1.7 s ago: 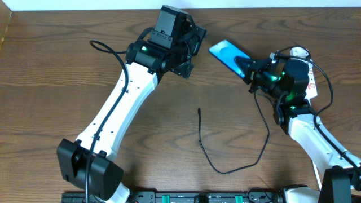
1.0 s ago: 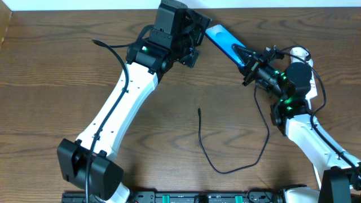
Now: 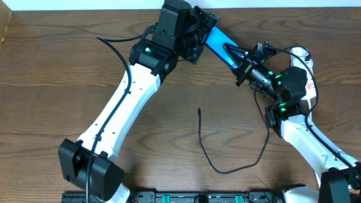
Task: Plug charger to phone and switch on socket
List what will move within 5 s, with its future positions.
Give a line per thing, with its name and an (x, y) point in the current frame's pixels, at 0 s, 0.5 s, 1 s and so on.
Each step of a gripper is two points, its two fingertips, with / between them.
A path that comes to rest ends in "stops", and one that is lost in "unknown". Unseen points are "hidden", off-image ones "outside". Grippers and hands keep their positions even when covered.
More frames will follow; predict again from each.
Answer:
blue-screen smartphone: (224, 45) (224, 43) (224, 43) (224, 43) (224, 43) (204, 34) (168, 30) (142, 35) (132, 36) stops
robot's left gripper: (203, 44)/(215, 18) (205, 39)/(213, 23) (208, 33)/(213, 22) (211, 26)/(212, 24) (210, 27)/(211, 26) (192, 19)/(193, 18) (152, 11)/(152, 10) (137, 13)/(137, 12) (127, 12)/(127, 11) stops
robot's right gripper: (224, 46)/(224, 46) (224, 45)/(224, 45) (225, 44)/(225, 44) (225, 43)/(225, 43) (229, 37)/(223, 46) (231, 34)/(219, 54) (229, 42)/(228, 56) (221, 47)/(232, 61) (197, 77)/(222, 81) (190, 106)/(215, 107) (191, 115)/(213, 116)

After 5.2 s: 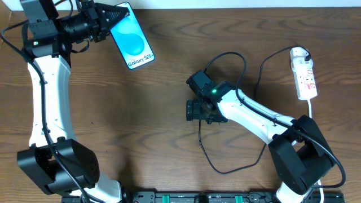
blue-screen smartphone: (131, 36) (131, 36) (131, 36) (131, 36) (130, 34) (125, 27) (119, 17) (121, 13) (127, 15) (132, 18) (135, 19)
black charger cable: (249, 117) (249, 117) (249, 117) (249, 117) (244, 114) (228, 102) (222, 94) (220, 89) (220, 87) stops
robot's left gripper: (127, 12)/(127, 11) (127, 12)/(127, 11) (127, 12)/(127, 11) (127, 12)/(127, 12) (127, 12)/(127, 11) outside outside outside outside outside outside
robot's right gripper: (191, 115)/(215, 117) (190, 118)/(212, 119) (197, 119)/(205, 119) (199, 117)/(201, 117) (194, 114)/(194, 114) (155, 93)/(155, 93) (148, 80)/(148, 80) (153, 71)/(153, 71) (154, 72)/(154, 72) (154, 72)/(154, 72) (155, 67)/(155, 67)

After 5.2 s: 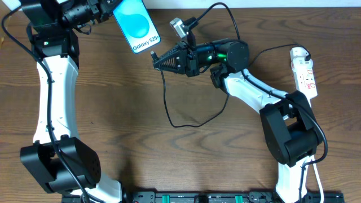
blue-screen smartphone: (135, 19) (135, 18) (135, 21) (135, 20) (138, 20) (139, 21) (140, 21) (139, 20) (139, 17) (128, 22) (124, 28)
robot's right gripper: (156, 65)/(156, 65) (155, 63)/(155, 63) (155, 63)/(155, 63) (154, 62)/(154, 62) (155, 62)/(155, 62) (155, 63)/(155, 63) (154, 62)/(154, 62) (151, 59)/(151, 59) (151, 55)/(150, 55) (159, 39)/(158, 36) (185, 49)/(196, 62)

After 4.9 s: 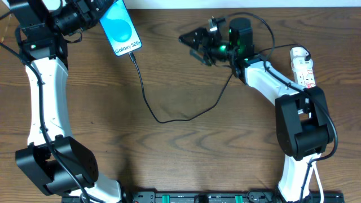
blue-screen smartphone: (119, 25) (142, 42) (165, 59) (187, 70) (196, 70) (188, 67) (179, 65) (180, 67) (184, 71) (196, 74) (200, 75)
black charger cable: (212, 82) (216, 88) (220, 94) (225, 98) (228, 97) (226, 96) (223, 95) (223, 96) (225, 98) (228, 100) (231, 100)
robot's left gripper: outside (127, 10)/(128, 10) (170, 36)/(170, 36) (189, 56)/(189, 56) (203, 56)/(204, 55) (185, 51)/(186, 50) (179, 49)/(180, 49) (177, 54)/(178, 54) (186, 57)/(187, 57) (198, 59)/(199, 59) (201, 60)/(202, 60)
robot's right gripper: (181, 40)/(191, 53) (219, 61)/(242, 72) (260, 61)/(291, 75) (263, 62)/(293, 76) (263, 64)/(294, 78) (263, 66)/(294, 79) (263, 66)/(294, 79) (261, 66)/(292, 79) stops

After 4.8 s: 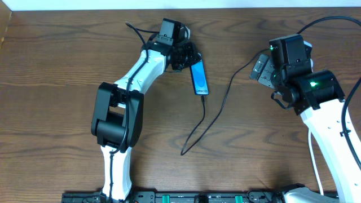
blue-screen smartphone: (199, 74) (201, 76) (201, 83) stops
black charger cable: (230, 99) (231, 100) (232, 101) (232, 101) (232, 101) (231, 103) (231, 106) stops
robot's left gripper: (199, 59)/(200, 58) (201, 62)/(202, 61) (201, 70)/(202, 70) (201, 71)/(203, 70) (200, 72)/(204, 69) (197, 73)/(208, 67) (196, 73)/(212, 65) (192, 73)/(209, 64) (183, 69)/(201, 60) (134, 56)/(155, 47) (102, 46)/(129, 34)

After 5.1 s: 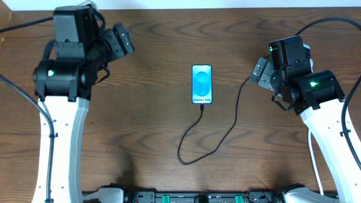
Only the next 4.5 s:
robot's right gripper: (259, 70)/(291, 82) (254, 71)/(285, 78) (294, 64)/(325, 75) (310, 58)/(337, 69) (313, 54)/(337, 63) (298, 62)/(318, 71) (297, 61)/(316, 70) (295, 60)/(314, 69) (293, 62)/(312, 70) (293, 62)/(311, 70)

